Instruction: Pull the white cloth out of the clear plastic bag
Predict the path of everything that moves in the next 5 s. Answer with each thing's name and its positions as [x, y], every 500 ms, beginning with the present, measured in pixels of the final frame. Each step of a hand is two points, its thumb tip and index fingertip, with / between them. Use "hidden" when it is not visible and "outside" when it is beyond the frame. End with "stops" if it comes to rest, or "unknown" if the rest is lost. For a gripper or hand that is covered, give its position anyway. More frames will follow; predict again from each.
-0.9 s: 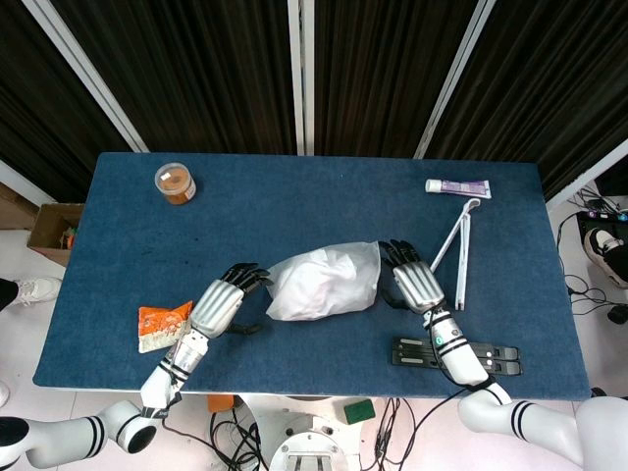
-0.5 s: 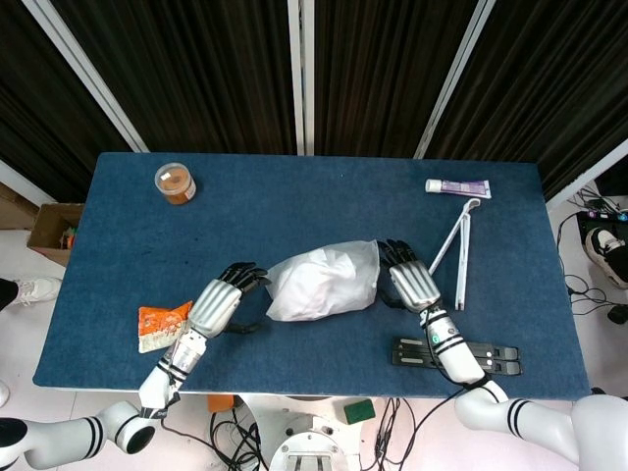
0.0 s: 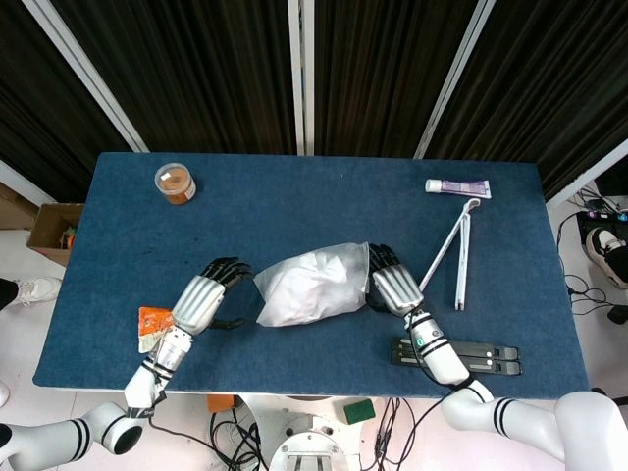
clear plastic bag: [315, 285] [303, 287] [302, 285] [304, 285] [305, 287] [305, 289] [305, 288] [303, 286] [304, 284] [304, 279] [287, 277]
left robot hand: [244, 321]/[253, 274] [234, 320]/[242, 274] [239, 330]/[249, 288] [252, 331]/[264, 296] [257, 329]/[272, 303] [265, 331]/[278, 315] [271, 336]/[282, 328] [277, 344]/[294, 333] [272, 329]/[283, 324] [255, 313]/[264, 308] [222, 298]/[231, 289]
right robot hand: [367, 294]/[369, 262] [354, 295]/[357, 265] [355, 289]/[356, 266] [354, 288]/[357, 268] [354, 288]/[358, 267] [356, 284]/[360, 265] [359, 280]/[364, 262] [359, 278]/[364, 260] [358, 280]/[362, 262] [363, 279]/[368, 261] [388, 272]/[391, 253]

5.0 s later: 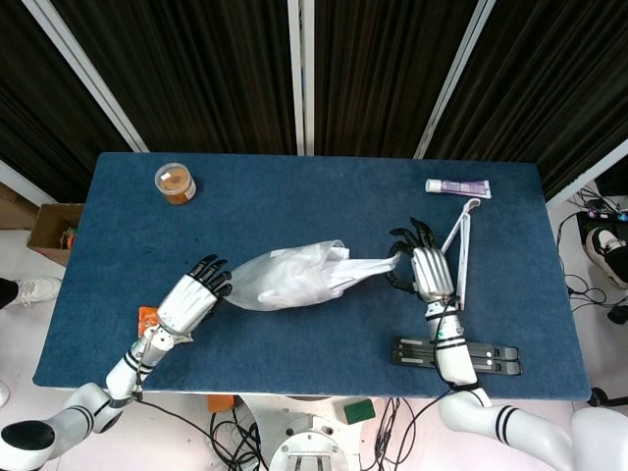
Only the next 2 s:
white cloth: [310, 275] [339, 255] [398, 259] [404, 275] [403, 276]
clear plastic bag: [287, 277] [250, 274] [231, 268] [226, 275] [225, 287]
left robot hand: [222, 298]/[231, 289] [180, 282]/[185, 270] [157, 274]/[161, 261] [165, 294]/[163, 243] [62, 330]/[46, 274]
right robot hand: [388, 272]/[391, 253] [436, 253]/[443, 234] [492, 241]/[498, 216] [475, 275]/[490, 212] [543, 305]/[560, 252]

